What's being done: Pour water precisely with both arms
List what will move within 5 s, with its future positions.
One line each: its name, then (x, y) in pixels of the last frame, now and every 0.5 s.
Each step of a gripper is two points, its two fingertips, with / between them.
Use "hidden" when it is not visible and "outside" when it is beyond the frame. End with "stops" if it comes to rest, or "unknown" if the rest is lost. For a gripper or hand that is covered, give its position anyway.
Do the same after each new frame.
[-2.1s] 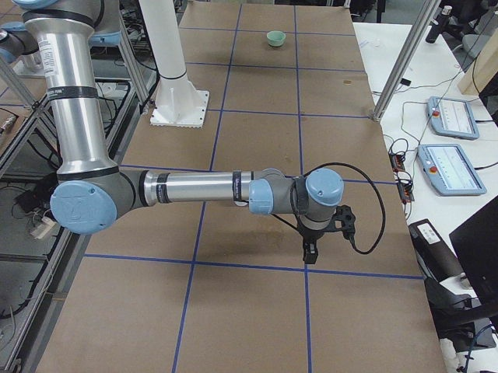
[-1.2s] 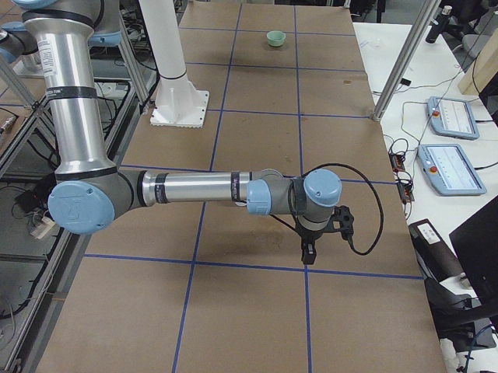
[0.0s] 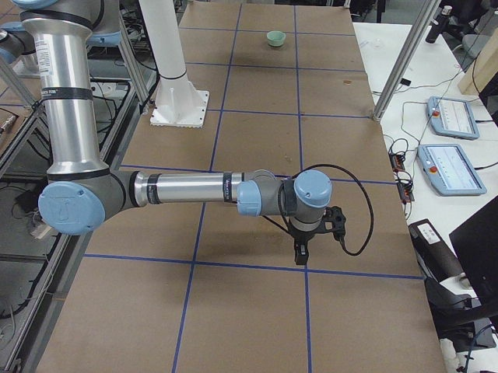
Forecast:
pale green bowl: (275, 38) (275, 38) (275, 38) (275, 38) (275, 38) (274, 38) (274, 37) (284, 35) (294, 32) (291, 61) (289, 82)
robot's left gripper: outside/(294, 4) (291, 21)/(292, 26) (285, 32)/(286, 38) (281, 33)/(281, 39) (278, 33)/(277, 38) (277, 36)/(276, 38) (277, 37)/(277, 38) (279, 37)/(279, 37) (294, 30)/(294, 31) (290, 60)/(290, 61) (284, 93)/(284, 93)
robot's right gripper: (296, 232)/(298, 260) (296, 232)/(299, 259) (297, 231)/(299, 258) (297, 231)/(300, 258) (298, 231)/(300, 258) (298, 231)/(300, 258) (297, 231)/(300, 258) (298, 230)/(301, 257) (299, 226)/(303, 252) (292, 226)/(294, 252) (290, 225)/(292, 251)

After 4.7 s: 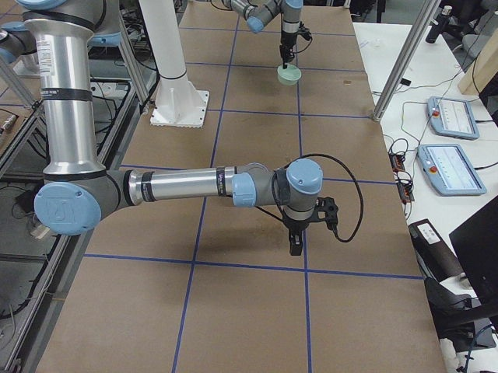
pale green bowl: (289, 75) (289, 85) (290, 96) (291, 107) stops
robot's left gripper: (286, 71)/(286, 71) (284, 102)/(284, 102) (285, 106)/(285, 107) (285, 105)/(286, 105) (284, 102)/(288, 106) (289, 83)/(298, 90) (289, 67)/(297, 75) stops
robot's right gripper: (291, 226)/(293, 251) (290, 225)/(292, 251) (290, 223)/(292, 249) (290, 223)/(292, 249) (290, 223)/(292, 249) (283, 209)/(286, 234) (261, 169)/(258, 190) (243, 153)/(235, 169) (234, 158)/(224, 171) (230, 167)/(220, 180) (231, 177)/(220, 190)

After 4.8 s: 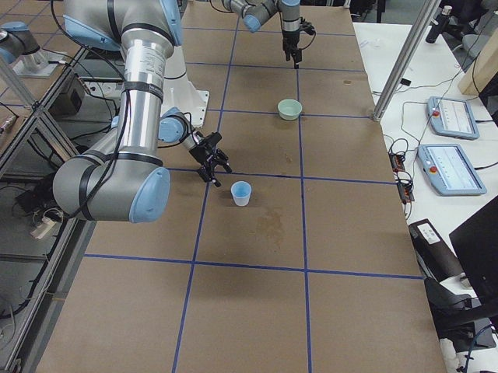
robot's right gripper: (230, 173)/(220, 186) (231, 182)/(221, 195) (234, 186)/(224, 200) (236, 185)/(226, 198) (239, 187)/(229, 201) (244, 189)/(233, 202) (246, 190)/(235, 203) stops

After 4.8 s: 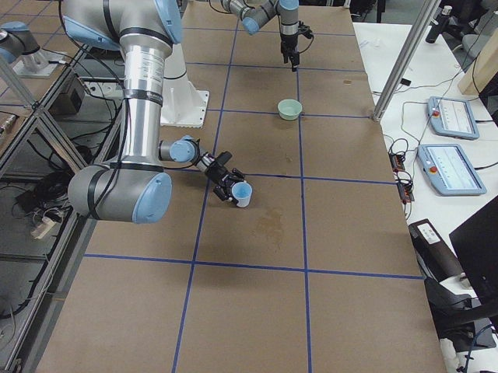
light blue cup: (241, 194) (245, 192) (249, 191) (255, 184) (270, 161) (281, 138) (285, 115) (282, 112) (279, 110) (276, 109) (274, 108)
robot's left gripper: (287, 68)/(294, 76) (287, 68)/(294, 76) (287, 68)/(294, 76) (287, 68)/(294, 76) (287, 68)/(294, 76) (289, 66)/(295, 74) (295, 59)/(299, 68) (301, 49)/(302, 59) (303, 44)/(303, 53) stops
robot's right gripper: (249, 190)/(238, 203) (249, 191)/(239, 204) (251, 194)/(241, 205) (261, 187)/(253, 197) (272, 165)/(271, 176) (282, 135)/(287, 144) (283, 113)/(291, 121) (278, 109)/(288, 116) (277, 107)/(287, 114) (276, 104)/(285, 111) (271, 107)/(280, 113)

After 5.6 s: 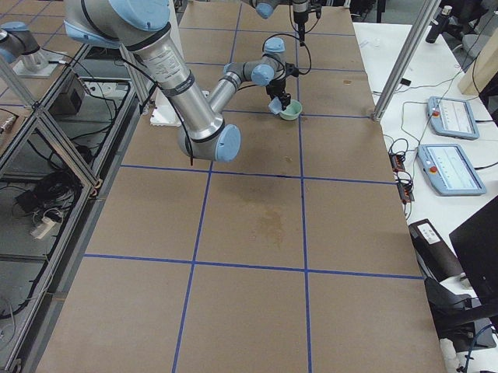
light blue cup: (276, 105) (277, 105) (277, 104) (278, 105) (287, 109) (295, 113) (289, 135) (279, 163) (268, 183) (257, 197) (251, 205)
robot's right gripper: (274, 104)/(283, 110) (274, 104)/(284, 111) (272, 106)/(281, 112) (274, 101)/(284, 108) (283, 98)/(292, 106) (295, 104)/(301, 114) (295, 146)/(295, 158) (284, 170)/(280, 182) (271, 184)/(266, 197) (262, 199)/(257, 212) (257, 205)/(252, 219)

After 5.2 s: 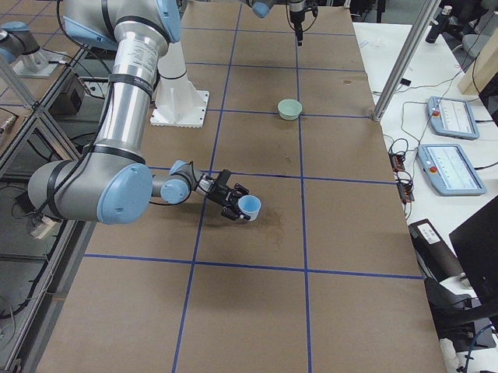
light blue cup: (249, 207) (245, 209) (242, 211) stops
robot's left gripper: (299, 41)/(301, 50) (299, 41)/(300, 50) (298, 40)/(299, 49) (298, 40)/(299, 49) (298, 40)/(299, 49) (298, 40)/(299, 49) (298, 40)/(299, 49) (297, 40)/(299, 49) (297, 40)/(299, 49) (297, 41)/(299, 50) (291, 57)/(293, 65)
robot's right gripper: (256, 205)/(251, 219) (253, 206)/(247, 220) (248, 208)/(243, 221) (247, 209)/(242, 223) (246, 206)/(240, 224) (247, 205)/(240, 224) (247, 205)/(241, 223) (249, 192)/(243, 209) (260, 181)/(255, 197) (271, 184)/(271, 198) (279, 200)/(285, 218)

